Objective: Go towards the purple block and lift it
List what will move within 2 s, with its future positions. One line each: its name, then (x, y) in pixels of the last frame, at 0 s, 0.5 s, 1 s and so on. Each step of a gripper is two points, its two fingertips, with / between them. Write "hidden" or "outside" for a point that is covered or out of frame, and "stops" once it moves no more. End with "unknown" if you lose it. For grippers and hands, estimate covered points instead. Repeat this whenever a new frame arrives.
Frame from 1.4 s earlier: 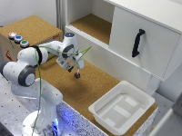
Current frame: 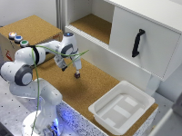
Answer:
gripper: (78, 69)/(74, 63) (75, 70)/(70, 65) (76, 71)/(69, 66) stops

